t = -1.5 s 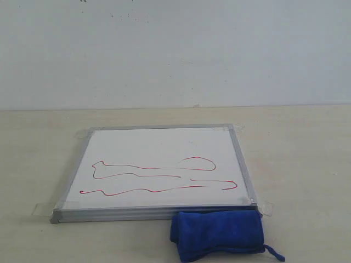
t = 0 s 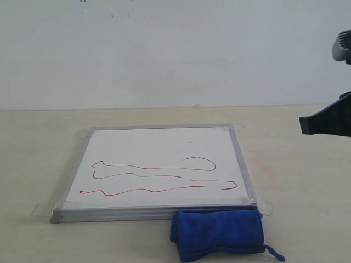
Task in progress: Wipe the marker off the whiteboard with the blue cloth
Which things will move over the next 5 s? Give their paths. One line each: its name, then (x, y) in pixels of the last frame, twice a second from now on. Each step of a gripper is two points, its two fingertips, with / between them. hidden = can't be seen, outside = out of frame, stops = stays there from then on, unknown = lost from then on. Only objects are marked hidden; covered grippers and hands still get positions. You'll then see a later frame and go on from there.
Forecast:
blue cloth: (218, 234) (218, 234) (218, 234) (218, 234) (218, 234) (217, 232) (204, 187) (217, 147) (222, 151) (209, 163) (195, 169)
robot's right gripper: (331, 110)/(331, 110) (295, 164)/(295, 164) (238, 185)/(249, 154) (208, 221)/(214, 189) (213, 247)/(211, 203) (215, 259)/(213, 219) (207, 244)/(209, 225) (204, 121)/(217, 113) (212, 161)/(225, 155) (179, 182)/(190, 176) (212, 164)/(222, 155)

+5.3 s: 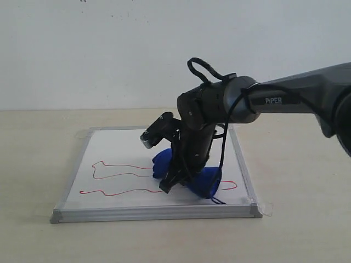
blue cloth: (186, 173) (194, 178) (211, 181) (245, 176) (225, 176) (222, 172) (212, 178) (213, 175) (212, 162) (210, 141) (195, 148)
robot's right gripper: (176, 188)/(185, 177) (217, 178)/(228, 171) (196, 196)/(206, 186) (231, 186)/(240, 176) (212, 195)/(220, 184) (219, 182)/(227, 171) (211, 187)/(219, 177) (225, 176)/(232, 166) (225, 181)/(232, 171) (194, 129)/(203, 121) (196, 154)/(204, 145)

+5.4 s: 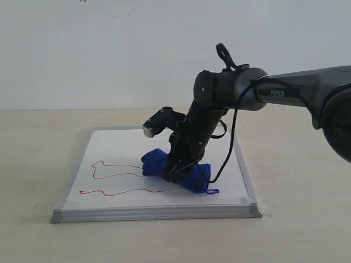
blue cloth: (176, 170) (188, 152) (194, 145) (183, 153) (179, 164) (188, 167) (166, 178) (165, 181) (175, 181) (185, 182) (194, 165)
robot's right gripper: (169, 183)/(176, 175) (194, 148)/(203, 140) (158, 172)/(166, 163) (158, 179)/(166, 169) (189, 163)/(199, 156) (156, 201)/(164, 189) (184, 172)/(193, 164) (156, 195)/(166, 185) (192, 181)/(201, 172) (180, 194)/(190, 184) (191, 186)/(200, 176)

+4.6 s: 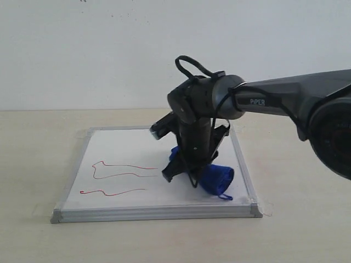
blue cloth: (201, 171) (191, 163) (181, 155) (152, 164) (154, 161) (137, 166) (136, 157) (107, 170) (132, 152) (111, 160) (83, 166)
robot's right gripper: (194, 181)/(204, 173) (167, 197)/(176, 186) (176, 161)/(187, 153) (123, 187)/(134, 176) (155, 161)/(164, 154) (116, 182)/(126, 173) (134, 160)/(143, 153) (88, 184)/(98, 175) (117, 163)/(127, 156) (98, 168)/(110, 162) (57, 189)/(70, 182)

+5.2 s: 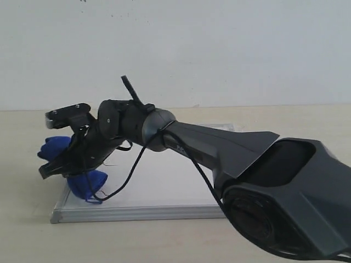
blue cloth: (73, 168) (86, 148) (93, 144) (101, 162) (117, 170) (111, 167) (106, 164) (100, 152) (92, 170) (112, 149) (104, 157)
robot's right gripper: (55, 175)/(69, 169) (71, 151)/(84, 147) (77, 141)/(90, 139) (88, 170)/(101, 165) (105, 181)/(117, 173) (98, 187)/(123, 168) (95, 166)/(103, 160) (88, 152)/(96, 147) (79, 177)/(87, 171) (103, 151)/(110, 145) (95, 167)/(100, 159)

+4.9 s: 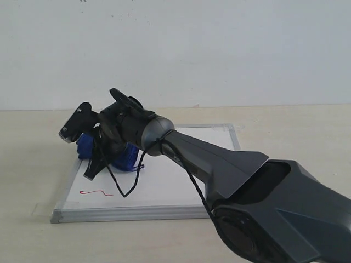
blue cloth: (108, 152) (89, 176) (100, 150) (103, 154) (107, 158) (106, 164) (94, 177) (101, 176) (107, 175) (103, 179) (116, 172)
robot's right gripper: (99, 161)/(105, 153) (81, 185)/(85, 176) (93, 154)/(99, 146) (91, 178)/(96, 170) (70, 201)/(76, 193) (109, 161)/(114, 152) (71, 198)/(77, 190) (83, 169)/(90, 161) (99, 181)/(106, 173) (87, 191)/(94, 183) (117, 175)/(123, 168)

